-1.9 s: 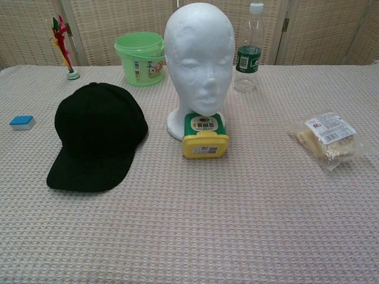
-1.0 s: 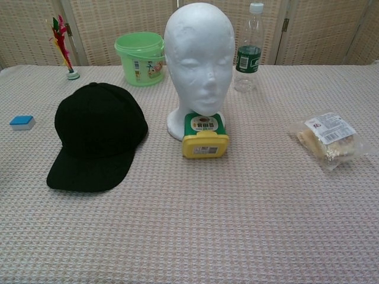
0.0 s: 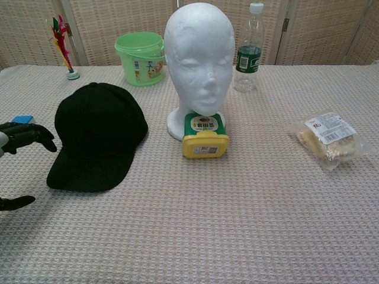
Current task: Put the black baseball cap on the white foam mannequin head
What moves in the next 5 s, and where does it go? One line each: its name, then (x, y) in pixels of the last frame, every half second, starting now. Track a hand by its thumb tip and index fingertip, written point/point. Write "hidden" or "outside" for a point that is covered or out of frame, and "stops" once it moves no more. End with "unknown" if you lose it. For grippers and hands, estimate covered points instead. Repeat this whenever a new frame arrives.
black baseball cap: (97, 137) (97, 137) (97, 137) (97, 137) (97, 137) (97, 137) (97, 137) (98, 137) (97, 129) (90, 113) (71, 84)
five-fingered robot hand: (34, 198)/(56, 150) (51, 202)/(65, 157) (65, 206)/(75, 161) (65, 202)/(74, 160) (72, 196)/(78, 159) (79, 192)/(83, 161) (80, 187)/(86, 162) (82, 185)/(88, 163) (78, 176)/(85, 155) (68, 159)/(76, 136) (46, 131)/(53, 108)

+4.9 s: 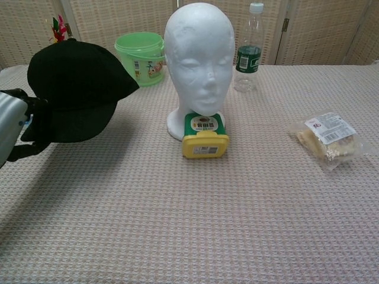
black baseball cap: (76, 91) (49, 53) (39, 31) (43, 11) (59, 3) (82, 0) (116, 0) (148, 1) (172, 3) (199, 12) (205, 26)
five-fingered robot hand: (52, 138)/(60, 116) (23, 103)/(27, 78) (9, 78)/(13, 53) (12, 47)/(16, 22) (31, 20)/(35, 7) (56, 1)/(60, 0) (89, 4)/(94, 0) (115, 17)/(122, 0) (139, 20)/(147, 3) (164, 41)/(175, 17) (169, 60)/(182, 36)

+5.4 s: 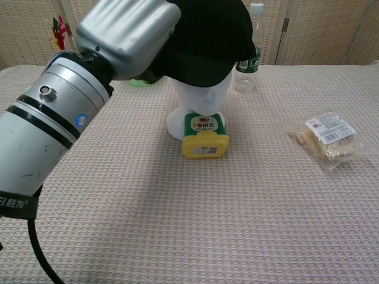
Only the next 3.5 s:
black baseball cap: (201, 34) (193, 51) stops
five-fingered robot hand: (166, 71)/(179, 47) (158, 91)/(170, 65) (157, 92)/(180, 29) (147, 102)/(172, 28) (128, 112)/(152, 42) (88, 101)/(105, 31) (41, 95)/(52, 28) outside

